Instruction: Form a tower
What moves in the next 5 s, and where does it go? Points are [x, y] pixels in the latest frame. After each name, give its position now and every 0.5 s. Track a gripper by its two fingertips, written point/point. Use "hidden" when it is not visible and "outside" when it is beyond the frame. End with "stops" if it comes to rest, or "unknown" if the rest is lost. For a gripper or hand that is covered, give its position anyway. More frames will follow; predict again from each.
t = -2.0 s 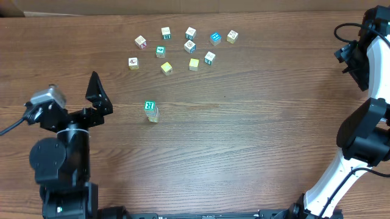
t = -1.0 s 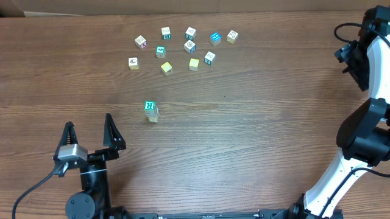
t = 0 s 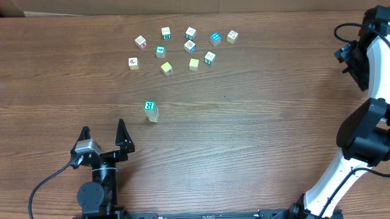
robot's right gripper: [345, 63]/[364, 86] [345, 63]/[364, 86] [345, 63]/[364, 86] [345, 63]/[364, 86] [345, 63]/[364, 86] [345, 63]/[364, 86] [345, 63]/[364, 86] [345, 63]/[364, 86] [345, 63]/[364, 86] [345, 61]/[365, 85] [354, 27]/[377, 57]

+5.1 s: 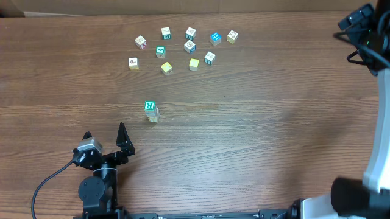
robot's right gripper: [353, 23]/[377, 54] [308, 26]/[340, 53] [297, 73]/[329, 95] [298, 104]/[330, 125] [295, 107]/[327, 128] [291, 123]/[322, 142] [293, 105]/[321, 125] [304, 117]/[329, 136] [304, 125]/[327, 142] [331, 106]/[345, 109] [313, 113]/[327, 115]

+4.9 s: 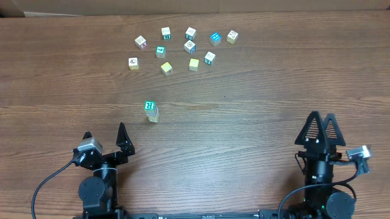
robot's right gripper: [315, 112]/[329, 115] [305, 113]/[320, 118] [295, 115]/[312, 124] [294, 116]/[311, 125] [294, 116]/[311, 125] [294, 116]/[311, 125] [295, 116]/[312, 125] [283, 119]/[315, 122] [281, 120]/[315, 121] [279, 121]/[312, 120] [273, 123]/[306, 120]

